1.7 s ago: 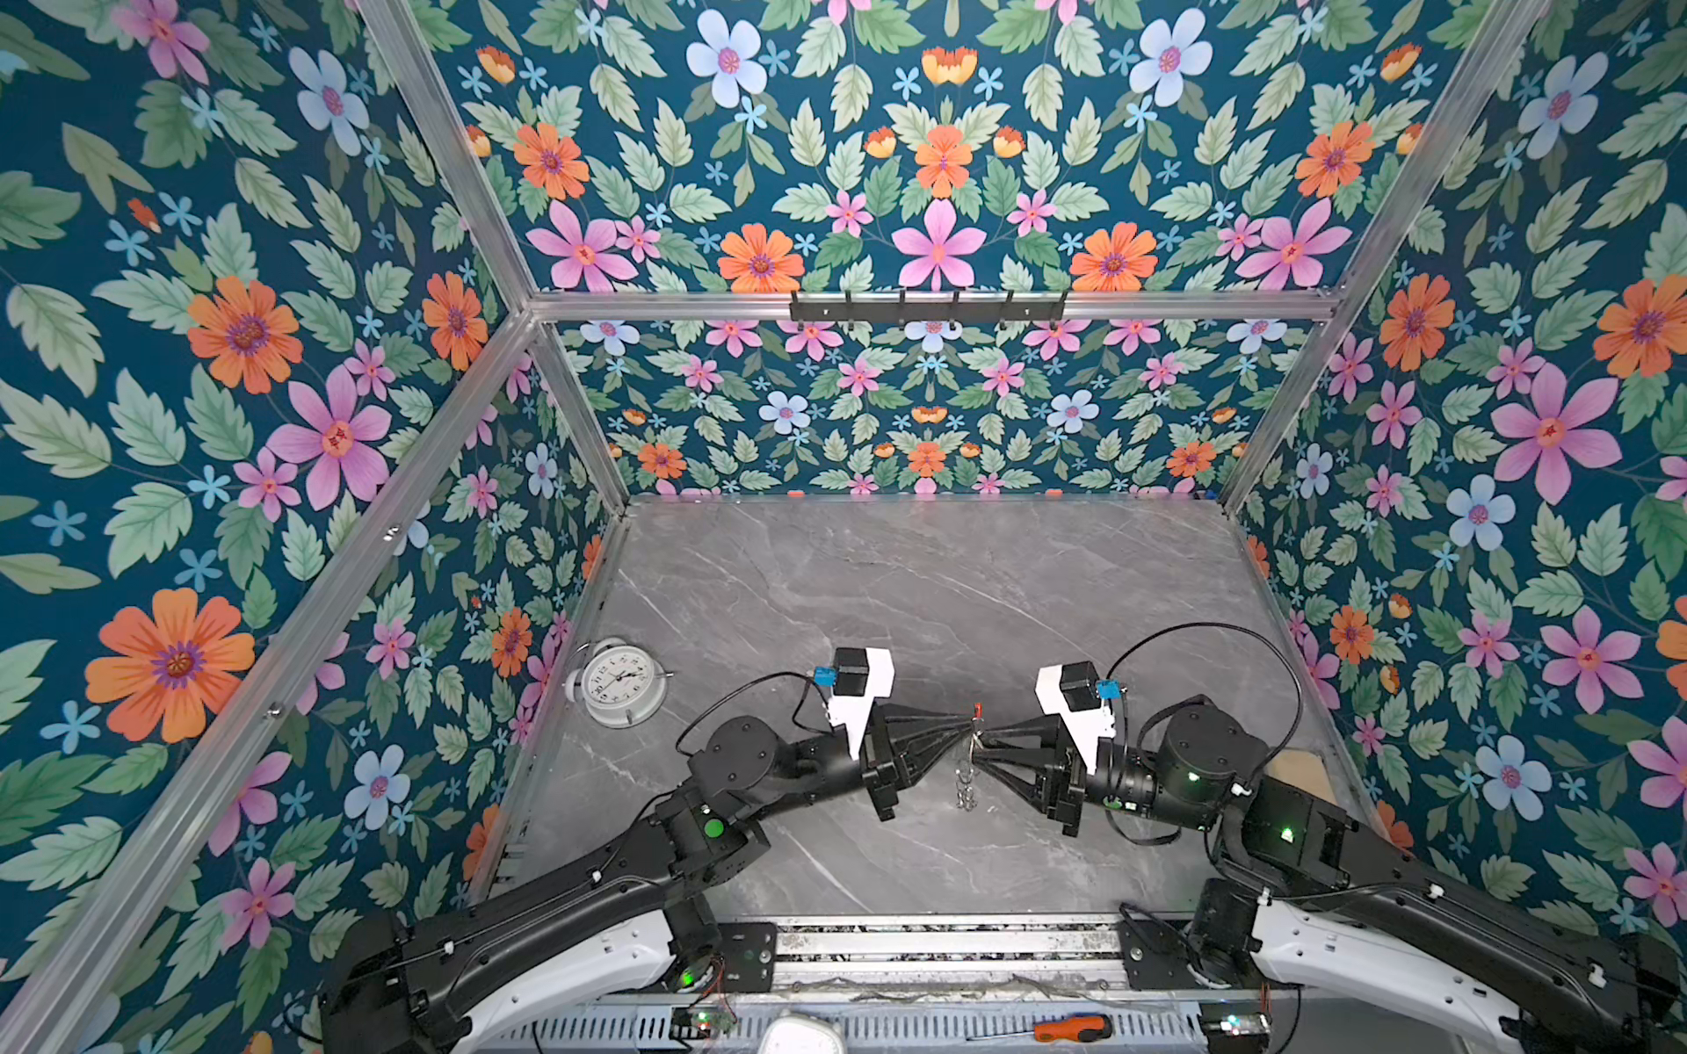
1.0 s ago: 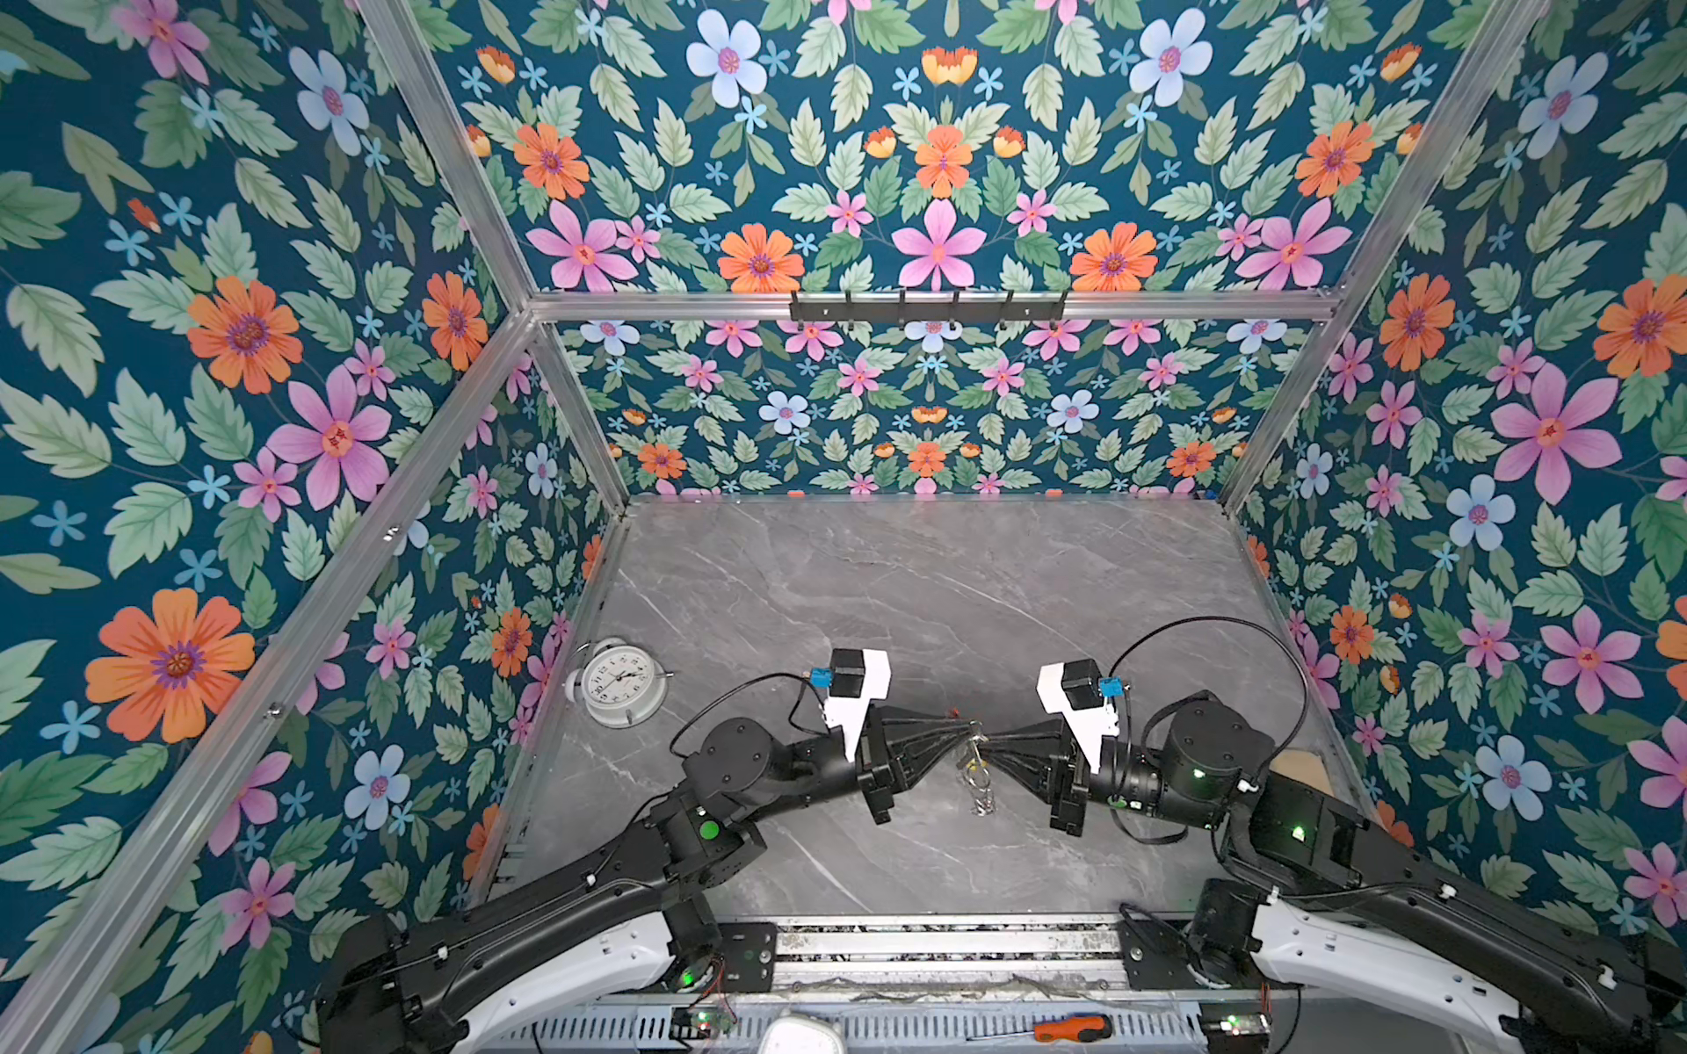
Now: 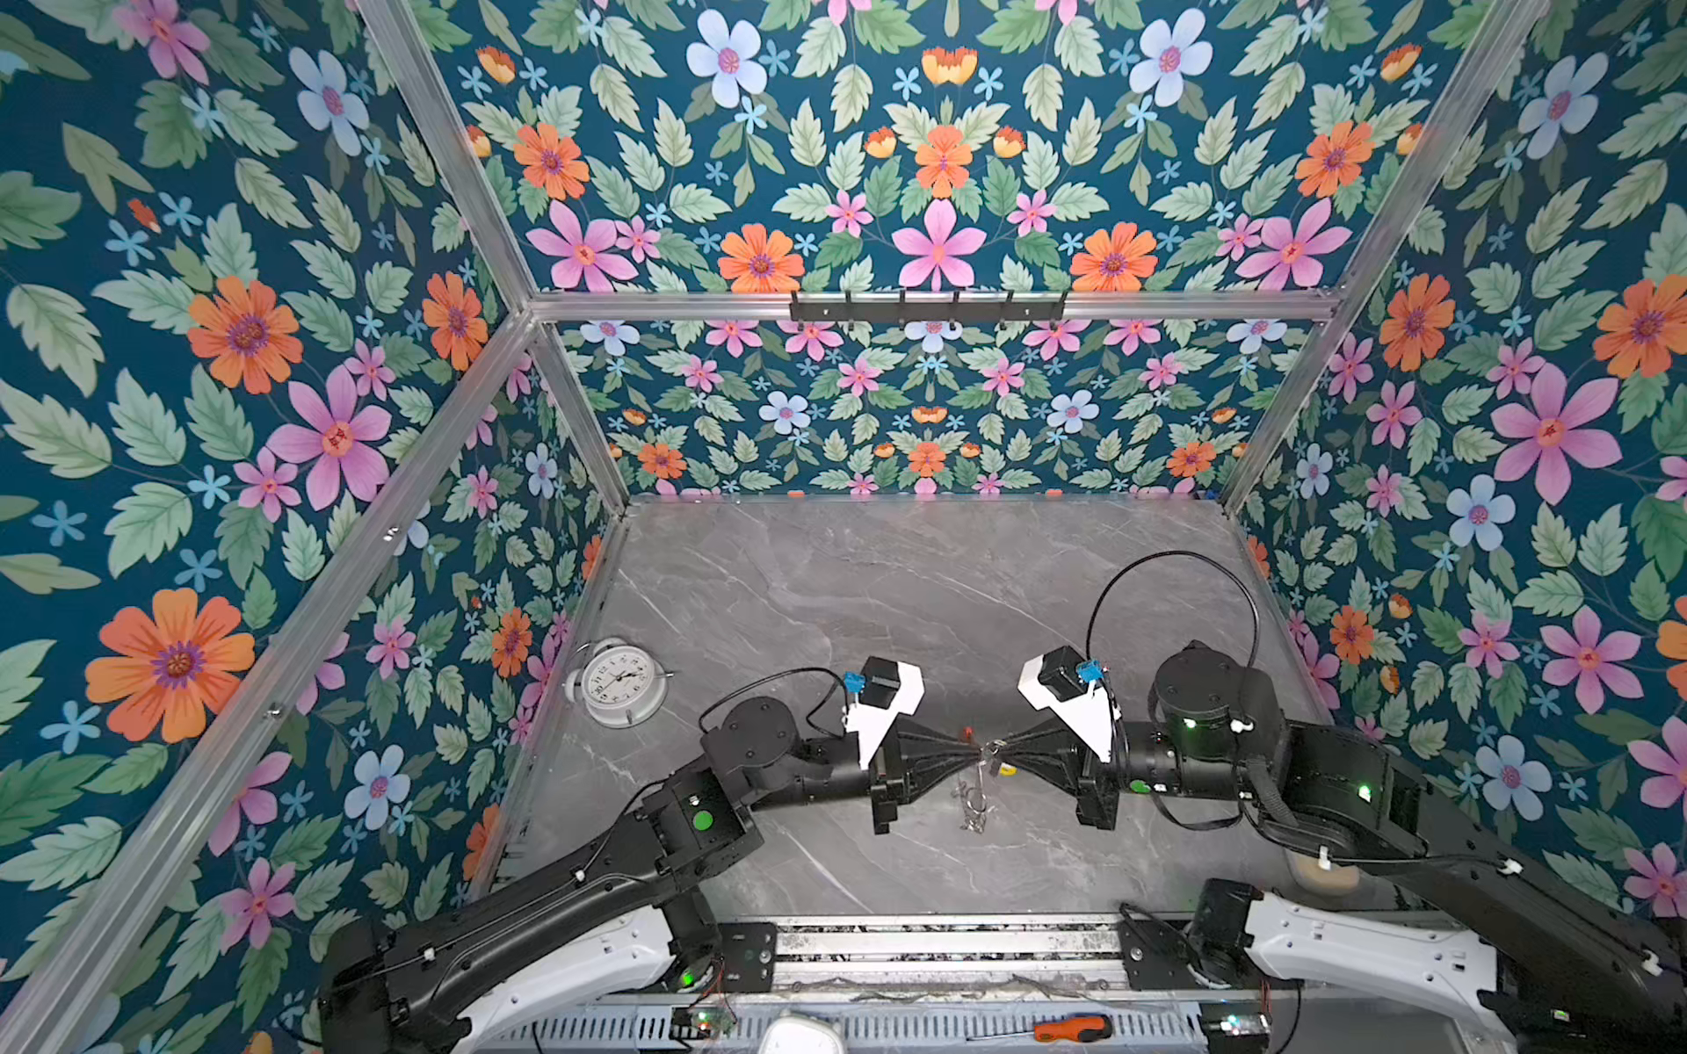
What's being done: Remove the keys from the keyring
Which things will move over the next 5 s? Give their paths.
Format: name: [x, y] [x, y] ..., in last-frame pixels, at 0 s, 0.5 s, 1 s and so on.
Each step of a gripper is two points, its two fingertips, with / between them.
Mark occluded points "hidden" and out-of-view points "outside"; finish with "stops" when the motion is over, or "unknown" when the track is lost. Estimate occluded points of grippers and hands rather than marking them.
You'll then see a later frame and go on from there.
yellow-capped key: [1002, 764] [1003, 773] [1004, 781] [1000, 787] [997, 790] [992, 788] [994, 773] [975, 778] stops
robot's left gripper: [981, 754]/[981, 754] [988, 771]/[988, 771] [991, 781]/[991, 781] [987, 790]/[987, 790] [985, 791]/[985, 791] [981, 772]/[981, 772] [973, 759]/[973, 759] stops
robot's right gripper: [1001, 752]/[1002, 750] [1002, 754]/[1002, 751] [999, 762]/[999, 760] [992, 770]/[993, 768] [989, 773]/[989, 771] [987, 771]/[987, 769] [992, 755]/[993, 753] [991, 756]/[992, 753] [1021, 760]/[1027, 723] [975, 772]/[977, 729] [971, 768]/[972, 746]

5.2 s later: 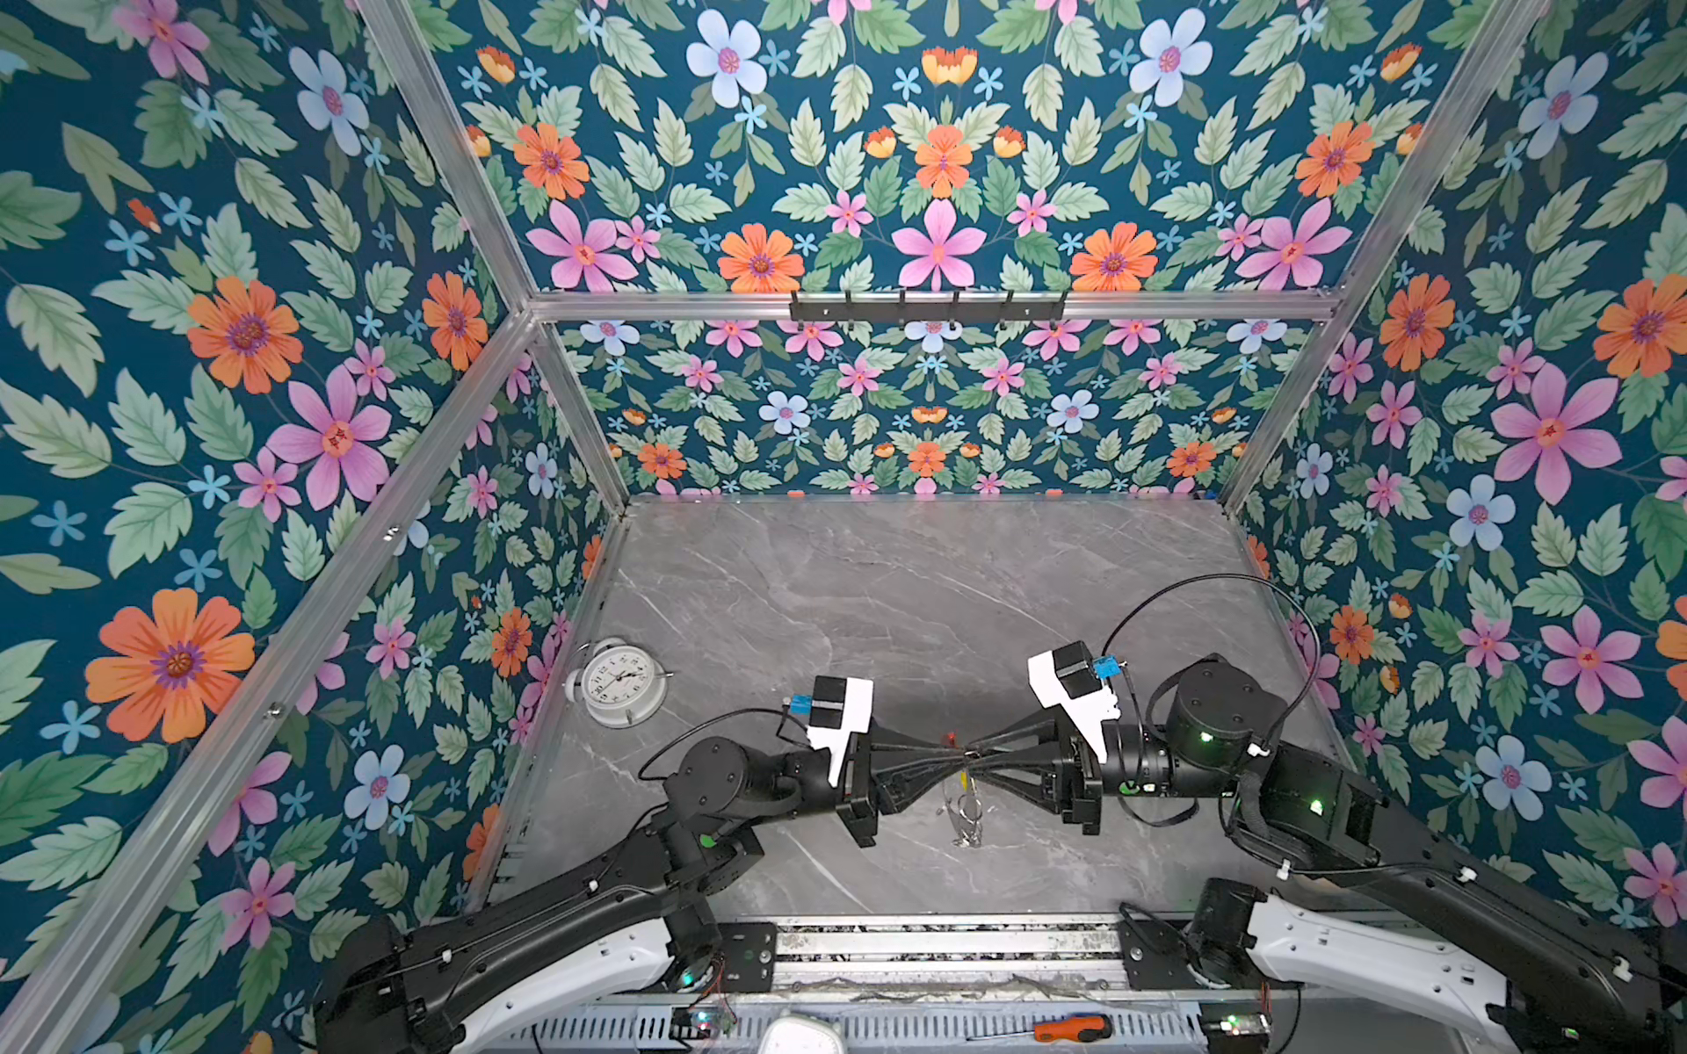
metal keyring with red grip: [962, 785] [965, 788] [991, 775] [996, 775] [996, 780] [985, 783] [983, 773] [984, 778] [980, 786] [961, 797] [981, 777]
yellow-capped key: [965, 777] [970, 777] [1002, 775] [1004, 777] [1004, 780] [995, 776] [990, 773] stops
robot's left gripper: [965, 756]/[965, 756] [966, 748]/[966, 751] [968, 716]/[980, 761] [998, 755]/[1001, 769] [1002, 764]/[1002, 764] [988, 754]/[988, 754] stops
robot's right gripper: [970, 767]/[971, 751] [974, 759]/[974, 758] [1000, 759]/[1001, 757] [1007, 759]/[1007, 758] [1004, 759]/[1005, 757] [1009, 759]/[1017, 731] [1006, 775]/[1008, 732] [1001, 780]/[1001, 759] [998, 770]/[998, 768] [993, 774]/[993, 772] [1013, 786]/[1013, 749]

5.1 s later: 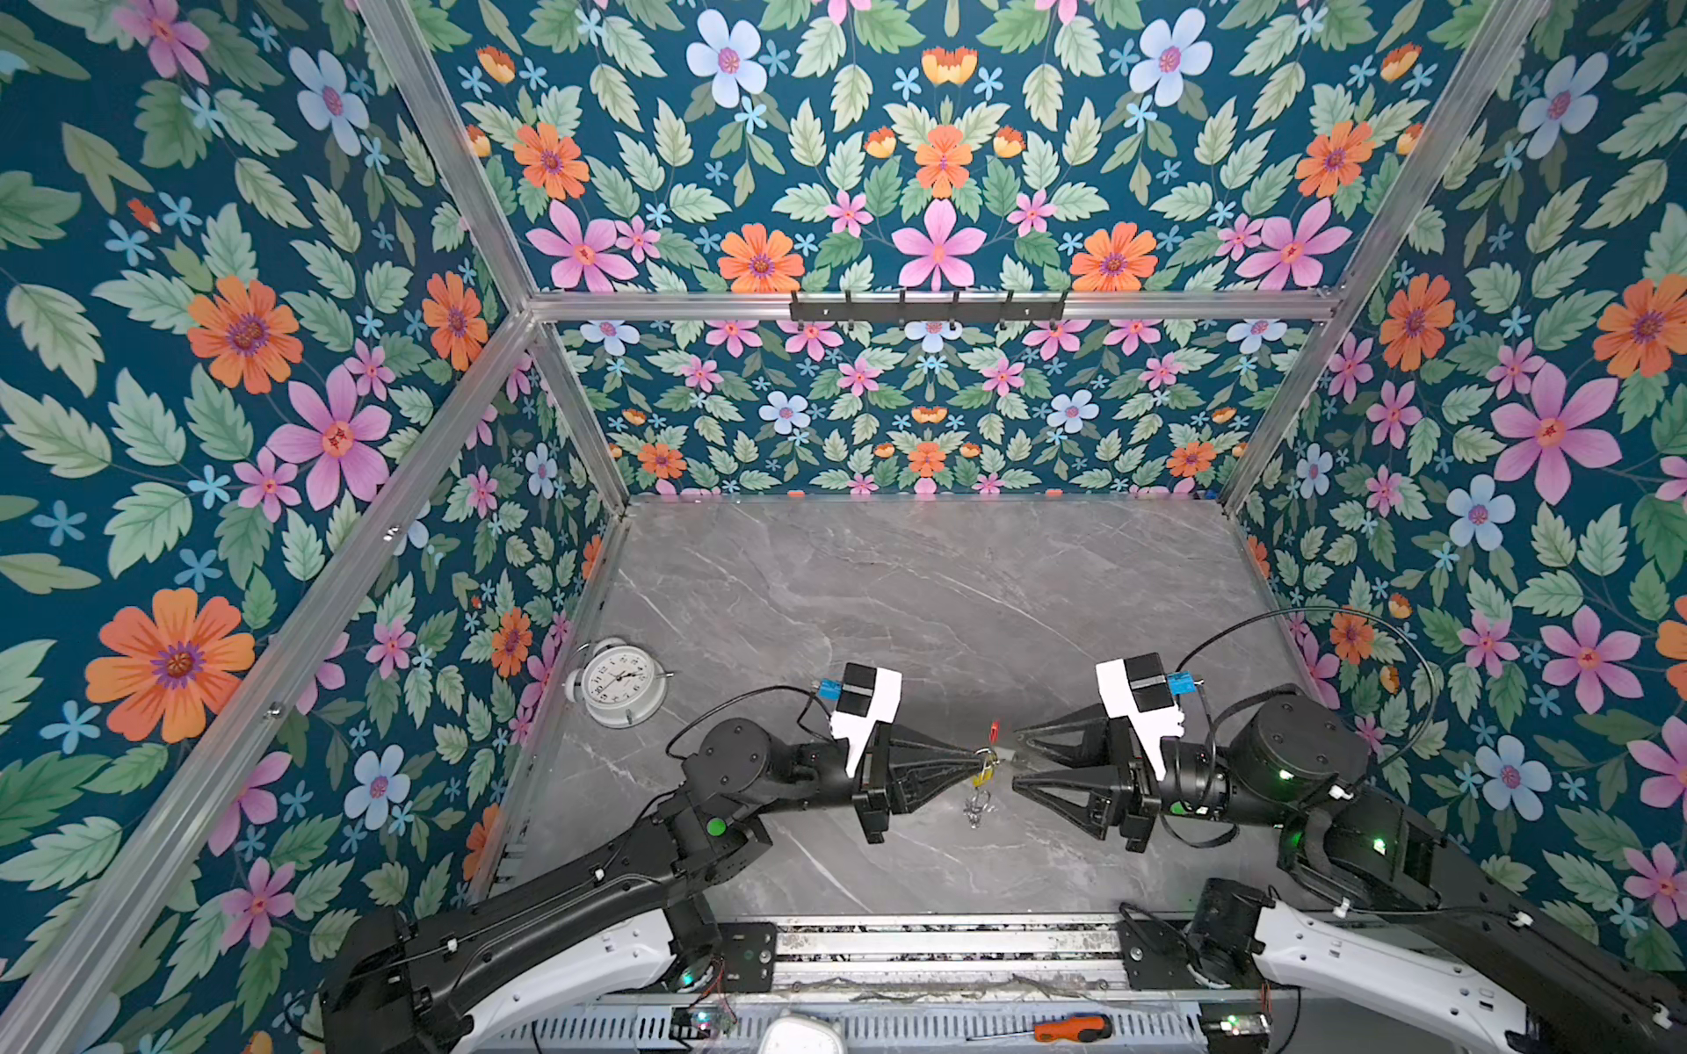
metal keyring with red grip: [986, 772] [986, 775] [959, 740] [1003, 769] [1010, 782] [1014, 788] [1010, 790] [1006, 797] [987, 814] [965, 824] [966, 817]
yellow-capped key: [983, 775] [986, 775] [986, 775] [1020, 778] [1018, 791] [1017, 799] [1014, 801] stops
robot's left gripper: [981, 761]/[981, 761] [979, 757]/[979, 757] [979, 747]/[980, 756] [982, 725]/[992, 757] [1001, 756]/[1007, 782] [1012, 777]/[1014, 783] [1015, 784]/[1015, 784] [997, 779]/[997, 779] stops
robot's right gripper: [1011, 778]/[1011, 739] [986, 766]/[986, 752] [994, 761]/[994, 759] [1020, 771]/[1020, 769] [1018, 783]/[1018, 781] [1017, 784]/[1018, 783] [1016, 784]/[1016, 783] [1036, 789]/[1044, 750] [1016, 807]/[1019, 764] [1017, 797]/[1017, 785] [1013, 794]/[1013, 792]

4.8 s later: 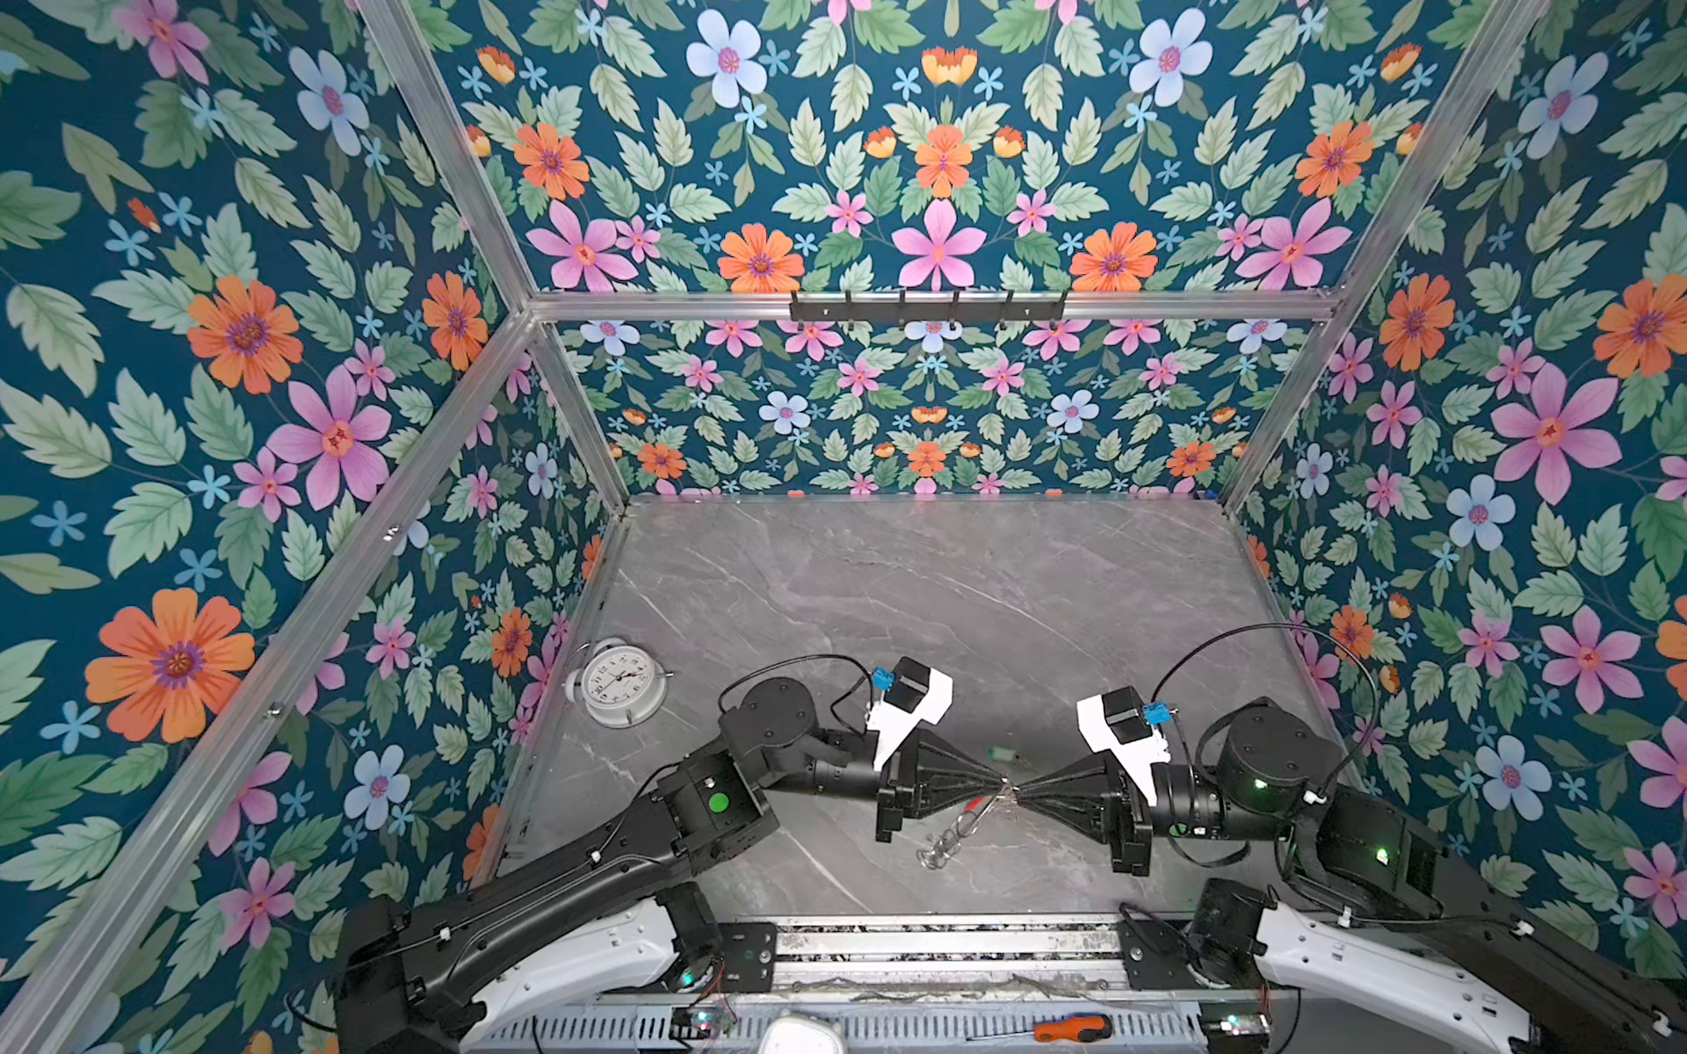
metal keyring with red grip: [962, 822] [971, 810] [979, 798] [972, 798] [972, 794] [988, 787] [1003, 782] [999, 792] [994, 804] stops
robot's left gripper: [1001, 784]/[1001, 784] [994, 772]/[994, 772] [997, 763]/[997, 763] [991, 767]/[991, 767] [987, 764]/[987, 764] [985, 760]/[985, 760] [982, 737]/[989, 767] [996, 762]/[1001, 787] [1005, 781]/[1006, 789] stops
robot's right gripper: [1016, 794]/[1016, 792] [1009, 791]/[1009, 789] [1003, 785]/[1003, 783] [1013, 786]/[1013, 754] [991, 775]/[991, 761] [989, 772]/[989, 771] [1019, 772]/[1019, 771] [1017, 782]/[1018, 781] stops

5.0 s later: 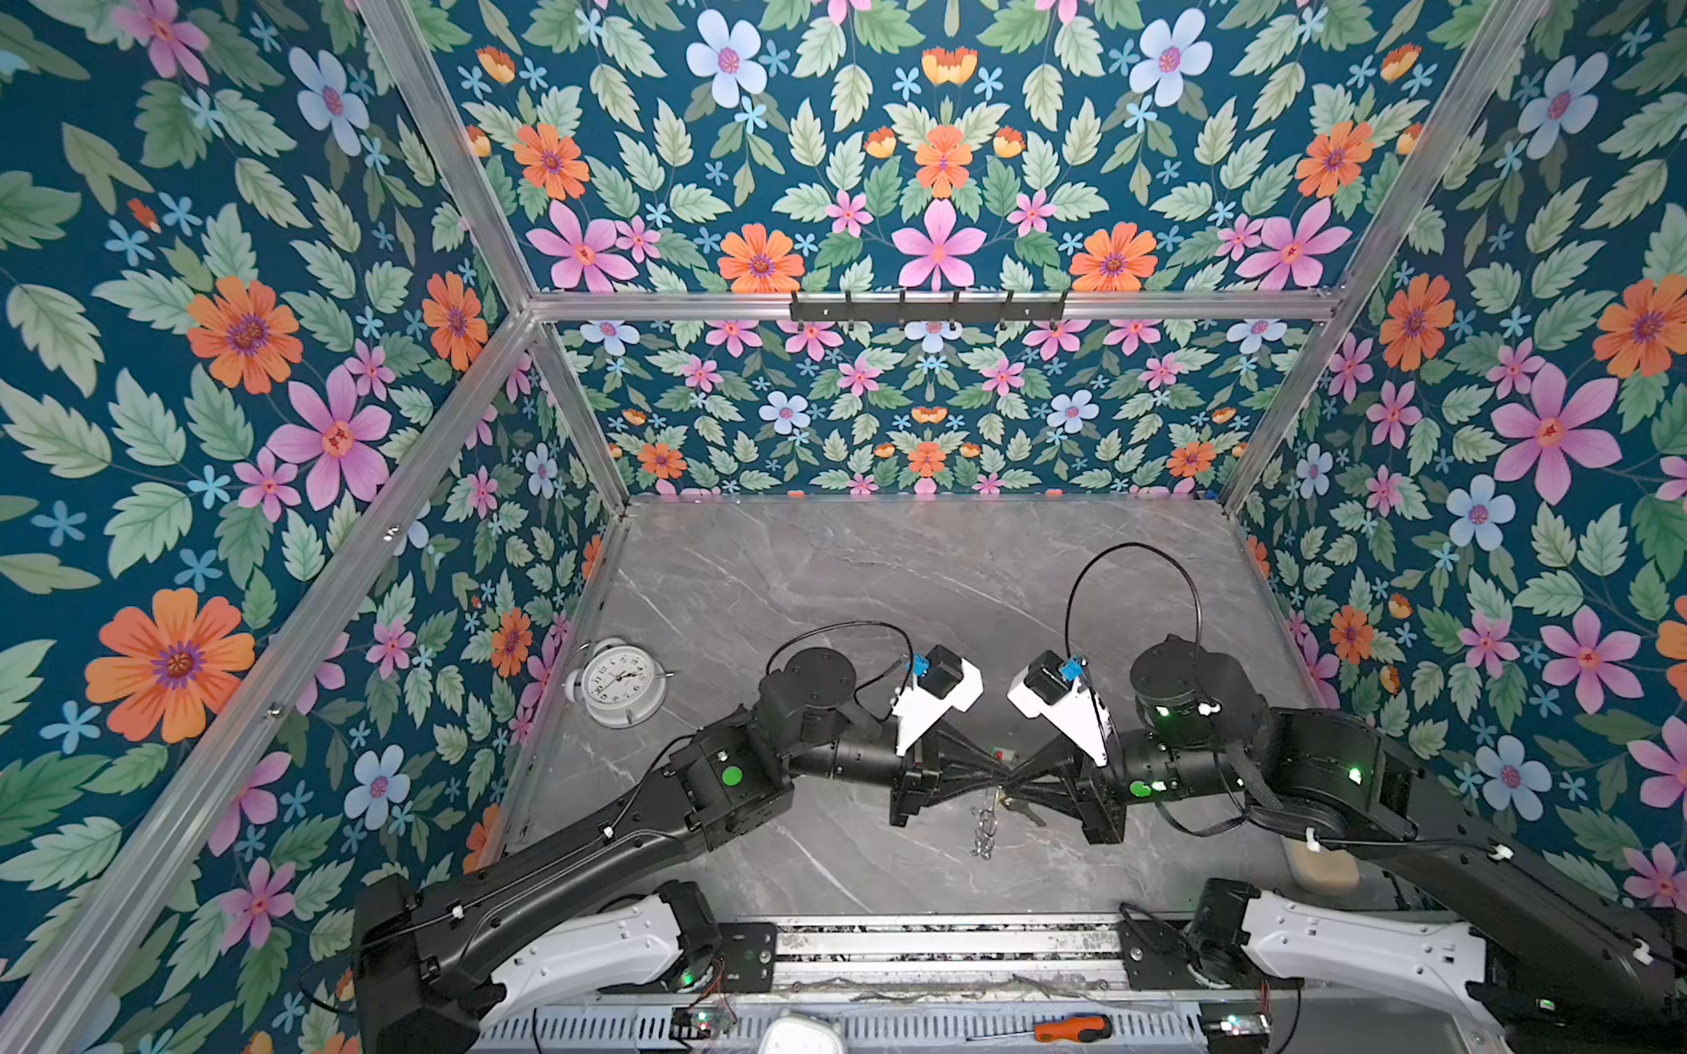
metal keyring with red grip: [988, 806] [982, 795] [979, 795] [976, 796] [973, 796] [968, 798] [955, 801] [936, 798] [944, 801] [949, 785] [920, 768]
yellow-capped key: [1002, 798] [997, 785] [991, 784] [984, 788] [977, 792] [965, 793] [956, 797] [944, 790] [925, 796] [941, 796] [972, 774]
robot's left gripper: [1011, 780]/[1011, 780] [995, 767]/[995, 767] [989, 763]/[989, 763] [986, 766]/[986, 766] [986, 764]/[986, 764] [976, 755]/[976, 755] [974, 753]/[974, 753] [967, 745]/[967, 745] [957, 731]/[957, 731] [941, 731]/[941, 731] [915, 719]/[915, 719]
robot's right gripper: [1006, 785]/[1006, 784] [1023, 791]/[1029, 760] [1001, 785]/[1004, 747] [995, 794]/[995, 773] [990, 789]/[990, 785] [978, 790]/[978, 788] [969, 795]/[969, 793] [958, 789]/[957, 786] [937, 788]/[937, 785] [953, 790]/[953, 788] [998, 773]/[998, 770]

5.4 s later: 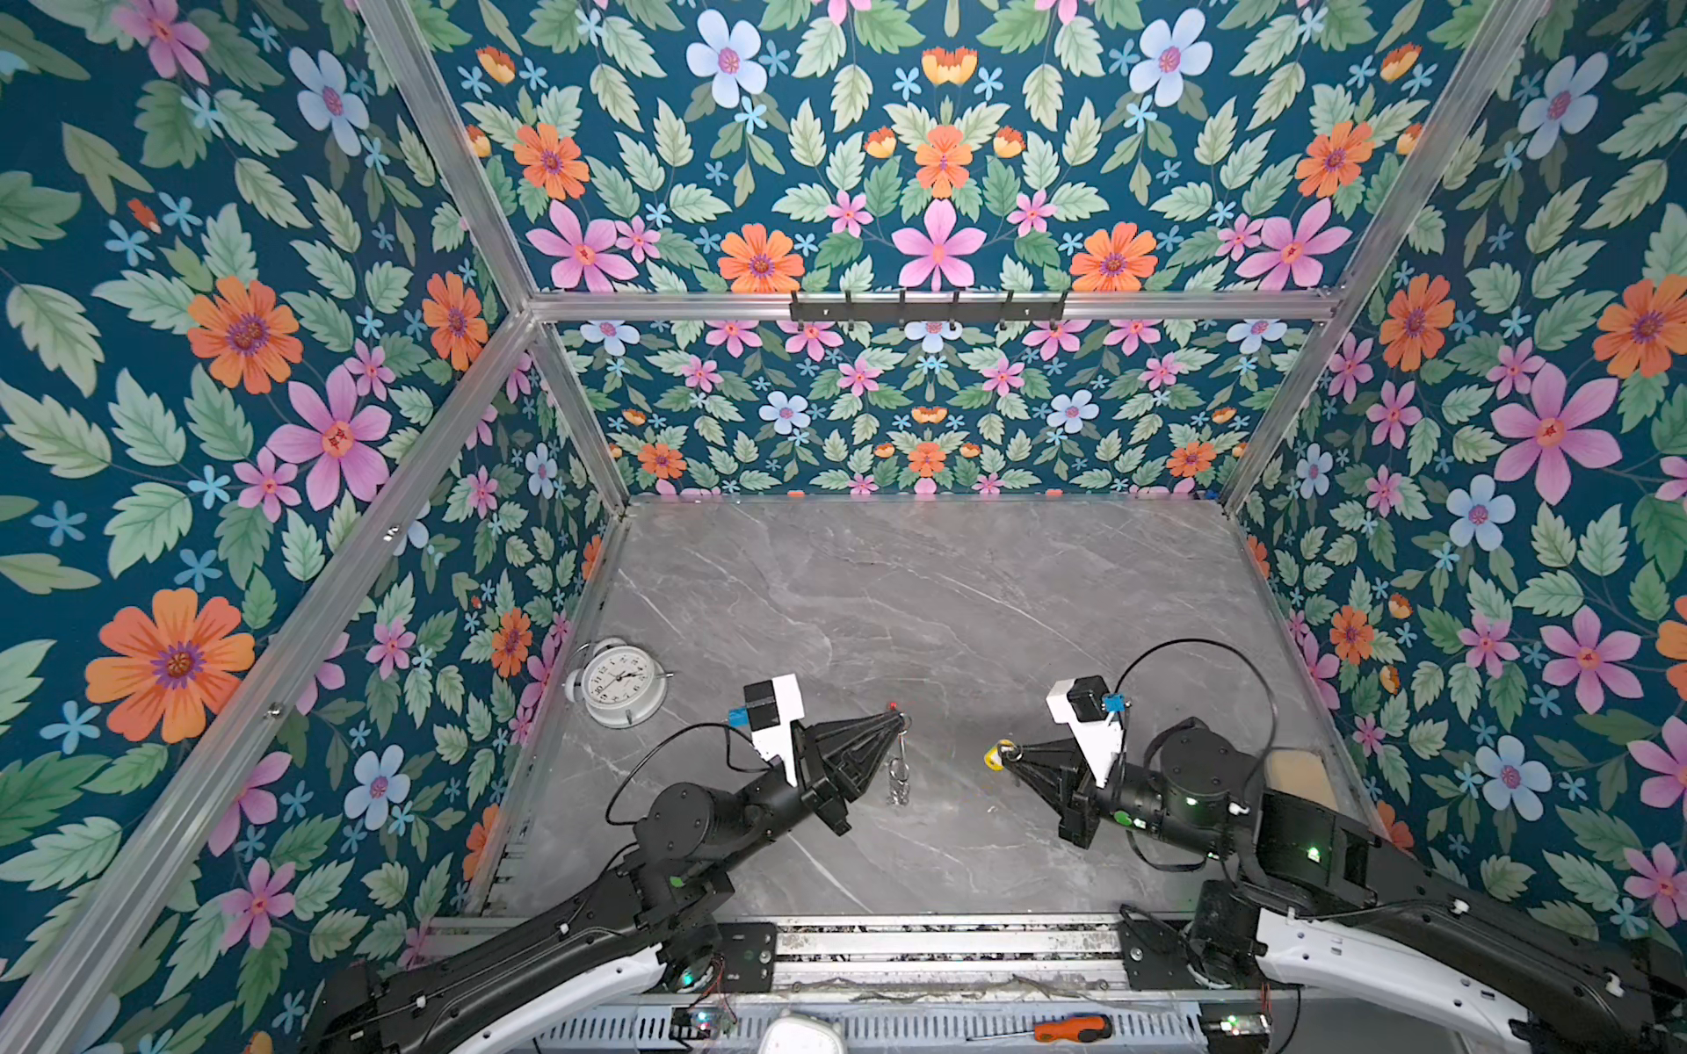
yellow-capped key: [996, 756] [996, 769] [986, 782] [966, 791] [959, 796] hidden hidden [959, 796] stops
robot's left gripper: [901, 716]/[901, 716] [899, 721]/[899, 721] [901, 726]/[901, 726] [901, 726]/[901, 726] [904, 717]/[904, 717] [901, 696]/[901, 696] [898, 694]/[898, 694] [871, 674]/[909, 710] stops
robot's right gripper: [1003, 758]/[1004, 757] [1013, 761]/[1014, 761] [995, 778]/[997, 778] [966, 783]/[973, 780] [970, 752]/[999, 737] [918, 776]/[950, 726] [900, 743]/[910, 729] [915, 731]/[918, 728] [921, 737]/[923, 735] [893, 746]/[895, 745] [892, 741]/[924, 731]

